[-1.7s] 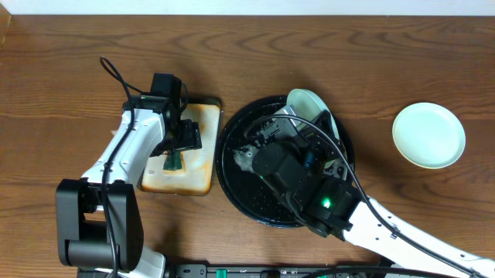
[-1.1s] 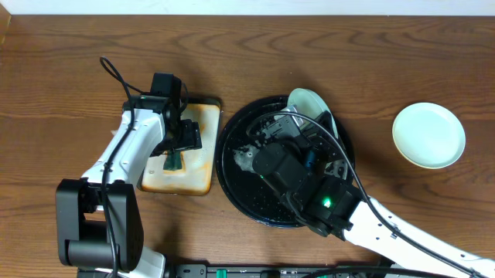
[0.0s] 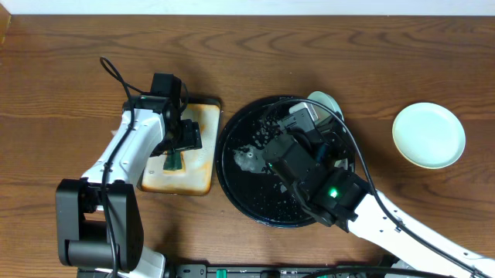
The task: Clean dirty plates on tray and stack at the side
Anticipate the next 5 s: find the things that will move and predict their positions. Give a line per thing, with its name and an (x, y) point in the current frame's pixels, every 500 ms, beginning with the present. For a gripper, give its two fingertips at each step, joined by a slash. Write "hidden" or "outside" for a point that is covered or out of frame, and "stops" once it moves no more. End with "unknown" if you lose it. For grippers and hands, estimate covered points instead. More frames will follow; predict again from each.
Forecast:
pale green plate: (325, 121) (329, 120) (334, 119) (385, 132) (419, 138) (428, 134) stops
robot's right gripper: (337, 115)/(337, 115) (330, 116)/(330, 116) (353, 113)/(353, 113) (435, 117)/(435, 117) (455, 136)/(455, 136) (449, 141)/(449, 141) (417, 96)/(418, 96) (343, 125)/(360, 127) (317, 136)/(350, 136) (327, 150)/(363, 132) (334, 173)/(374, 149)

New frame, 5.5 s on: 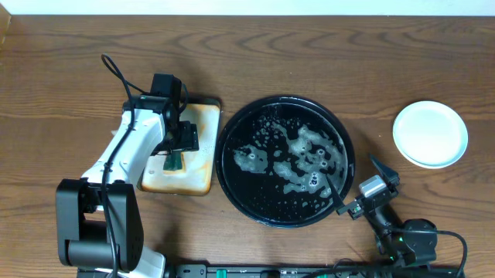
robot's left gripper: (161, 148)/(191, 145) (161, 148)/(191, 145) (161, 148)/(191, 145) (158, 137)/(189, 134) (134, 128)/(171, 123) (124, 129)/(163, 126) (130, 155)/(166, 152) (137, 156)/(171, 153) (140, 159)/(173, 156) stops

